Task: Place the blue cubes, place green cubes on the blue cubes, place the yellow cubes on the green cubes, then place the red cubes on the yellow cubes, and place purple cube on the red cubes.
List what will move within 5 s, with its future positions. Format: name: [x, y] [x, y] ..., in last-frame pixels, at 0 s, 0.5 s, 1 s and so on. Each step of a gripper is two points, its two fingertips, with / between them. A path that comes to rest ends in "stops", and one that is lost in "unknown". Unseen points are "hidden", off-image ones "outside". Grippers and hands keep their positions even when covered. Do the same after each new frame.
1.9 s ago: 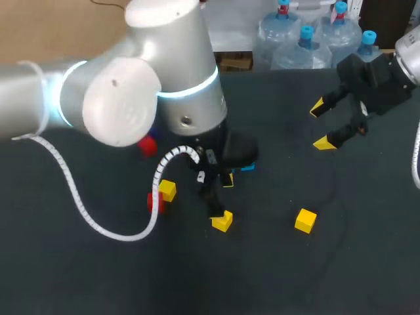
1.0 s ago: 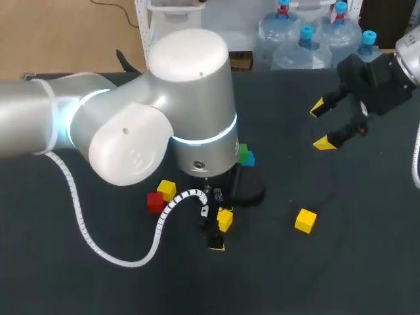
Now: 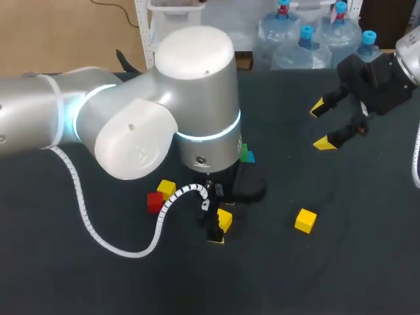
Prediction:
yellow cube: [222, 220] [222, 221] [222, 222] [222, 223] [222, 218] [224, 204] [222, 158] [236, 140] [233, 145] stops
robot's left gripper: [230, 203]/[219, 239] [231, 204]/[220, 240] [229, 218]/[225, 230] [228, 206]/[217, 241] [225, 209]/[215, 236] [222, 211]/[218, 223] [217, 150]/[217, 162] [236, 134]/[235, 145] [229, 142]/[230, 152] stops

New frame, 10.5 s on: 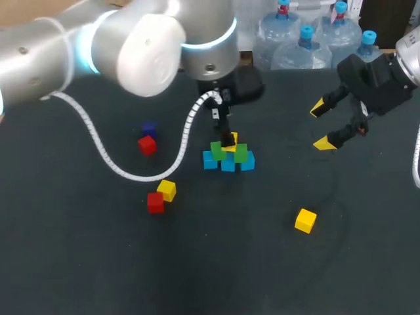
robot's left gripper: [225, 114]/[229, 146] [198, 116]/[203, 152] [180, 126]/[187, 165] [178, 151]/[174, 188] [183, 151]/[179, 187] stops
robot's right gripper: [317, 145]/[314, 115] [317, 145]/[314, 115] [317, 145]/[314, 115] [317, 145]/[314, 115] [318, 145]/[315, 114] [343, 169]/[343, 137] [320, 229]/[322, 193] [320, 240]/[324, 207] [314, 249]/[316, 214] [310, 250]/[313, 214] [309, 241]/[310, 221]

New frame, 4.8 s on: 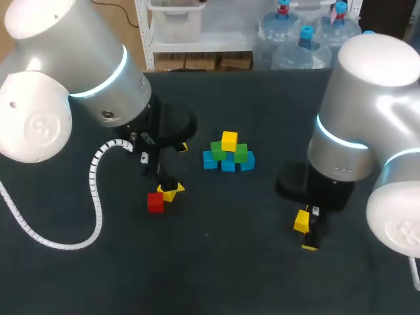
yellow cube: [304, 222] [301, 224] [300, 216] [298, 208] [294, 189] [274, 156] [259, 151] [253, 150] [251, 149] [249, 148] [247, 145]
robot's right gripper: [308, 246]/[311, 216] [309, 232]/[310, 220] [303, 242]/[305, 208] [301, 234]/[303, 218] [294, 197]/[294, 185] [273, 158]/[270, 145] [258, 156]/[253, 145] [253, 157]/[248, 146] [253, 156]/[248, 146] [250, 154]/[246, 144] [248, 152]/[244, 141]

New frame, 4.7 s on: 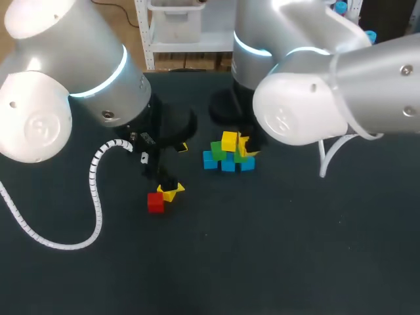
robot's left gripper: [183, 150]/[180, 187] [183, 150]/[180, 187] [183, 150]/[180, 187] [183, 150]/[180, 187] [183, 150]/[180, 187] [183, 150]/[180, 187] [183, 150]/[180, 187] [183, 150]/[180, 187] [183, 150]/[180, 187] [183, 150]/[180, 187] [177, 161]/[171, 197]
robot's right gripper: [248, 154]/[244, 143] [248, 151]/[244, 141] [245, 149]/[241, 139] [245, 151]/[241, 141] [245, 152]/[241, 142] [244, 151]/[241, 141] [247, 158]/[239, 134] [256, 141]/[251, 110] [302, 122]/[300, 91] [326, 131]/[326, 98] [327, 129]/[326, 97]

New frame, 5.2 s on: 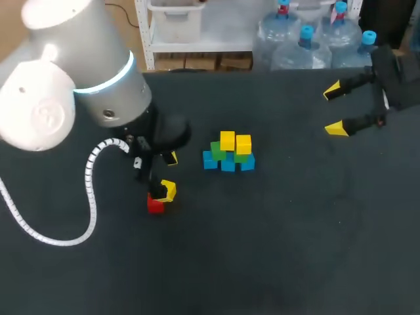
robot's left gripper: [173, 164]/[168, 198] [185, 169]/[180, 201] [189, 180]/[185, 213] [181, 190]/[176, 222] [184, 184]/[178, 216] [177, 183]/[172, 215] [180, 176]/[175, 208] [177, 176]/[172, 207] [174, 179]/[170, 210] [171, 179]/[167, 209] [177, 172]/[175, 203]

